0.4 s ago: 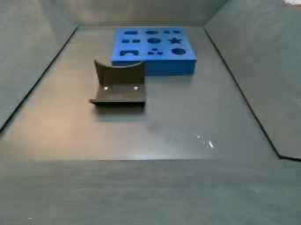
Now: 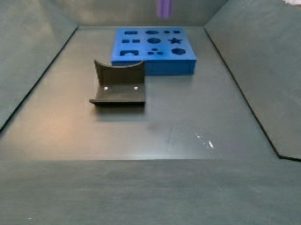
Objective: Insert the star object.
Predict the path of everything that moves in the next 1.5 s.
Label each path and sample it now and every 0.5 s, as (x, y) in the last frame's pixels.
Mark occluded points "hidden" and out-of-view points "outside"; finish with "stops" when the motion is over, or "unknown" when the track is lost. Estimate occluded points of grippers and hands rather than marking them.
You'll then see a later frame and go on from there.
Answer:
purple star peg: (164, 8) (172, 18) (176, 21) (180, 21)

